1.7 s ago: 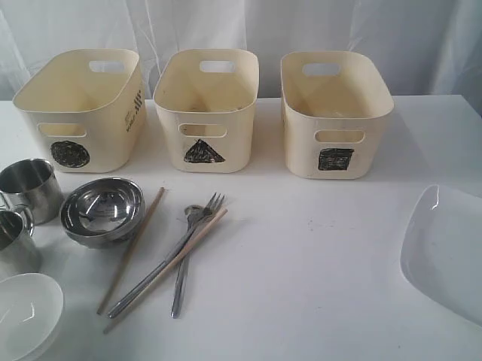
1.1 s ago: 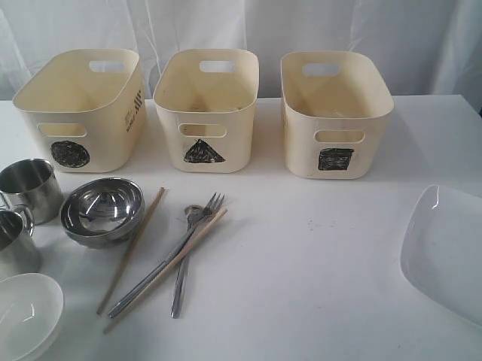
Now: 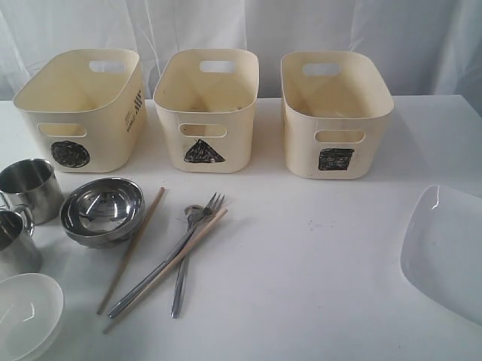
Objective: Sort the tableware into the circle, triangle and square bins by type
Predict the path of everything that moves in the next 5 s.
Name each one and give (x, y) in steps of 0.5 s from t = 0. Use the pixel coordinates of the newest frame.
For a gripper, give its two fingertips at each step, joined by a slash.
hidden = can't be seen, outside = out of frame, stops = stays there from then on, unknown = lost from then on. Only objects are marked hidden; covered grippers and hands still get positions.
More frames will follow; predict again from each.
white bowl: (21, 317) (21, 317) (21, 317) (21, 317) (21, 317) (25, 316) (22, 310) (23, 142) (49, 77) (72, 78) (76, 105)
robot's left gripper: outside outside outside outside/(6, 300) outside outside outside outside (27, 44)/(32, 43) (41, 73)/(46, 72) (52, 70)/(72, 69)

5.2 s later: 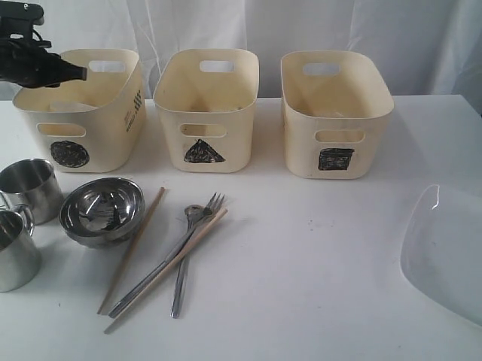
steel mug: (11, 248) (11, 248) (11, 248) (11, 248) (10, 247) (7, 243) (5, 239) (3, 238) (5, 187) (30, 68) (59, 48)
robot's left gripper: (52, 70)/(72, 69) (12, 32)/(36, 33) outside outside outside outside outside outside outside outside/(1, 36) (38, 51)/(44, 49)

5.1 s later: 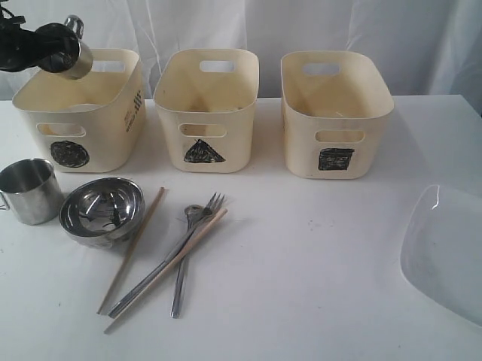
steel mug: (65, 50) (69, 75) (72, 101) (73, 106) stops
steel mug: (30, 191) (30, 191) (30, 191) (30, 191) (30, 191) (30, 191) (26, 189) (21, 187) (22, 190) (17, 187) (8, 143)
robot's left gripper: (42, 49)/(47, 47) (59, 73)/(65, 72) (40, 70)/(79, 64) outside/(21, 49) outside outside outside/(13, 147) outside/(17, 177) outside/(3, 190) outside outside

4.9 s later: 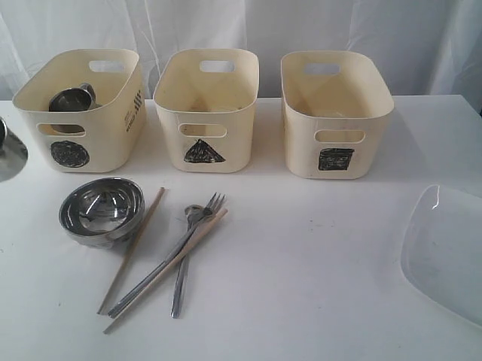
steel mug: (1, 149) (35, 122) (69, 95) (103, 68) (103, 76) (103, 85) stops
robot's left gripper: outside outside (68, 52)/(73, 51) (86, 65)/(92, 64) (72, 64)/(105, 61) outside outside (15, 114)/(18, 114) (19, 160)/(58, 154) (44, 196)/(90, 184) (51, 203)/(89, 194)

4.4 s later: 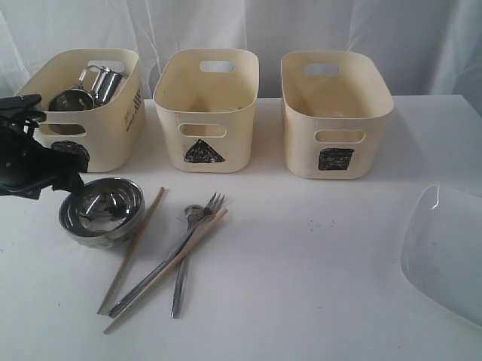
steel bowl: (102, 212) (99, 211) (96, 210) (92, 205) (90, 148) (87, 91) (85, 69) (83, 83) (81, 86) stops
robot's left gripper: (41, 193)/(88, 182) (48, 203)/(91, 193) (60, 214)/(85, 208) (62, 197)/(71, 196) outside (44, 40)/(53, 40) (60, 46)/(69, 48) (35, 27)/(89, 42) outside outside outside

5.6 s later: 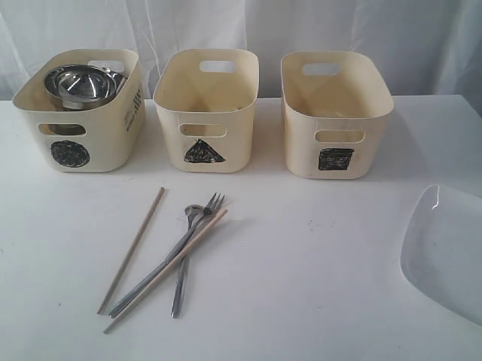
robot's right gripper: outside outside outside outside outside outside (321, 183)/(321, 183) (210, 205)/(211, 205) (166, 227)/(197, 237) (182, 229)/(211, 241) (189, 222)/(208, 230)

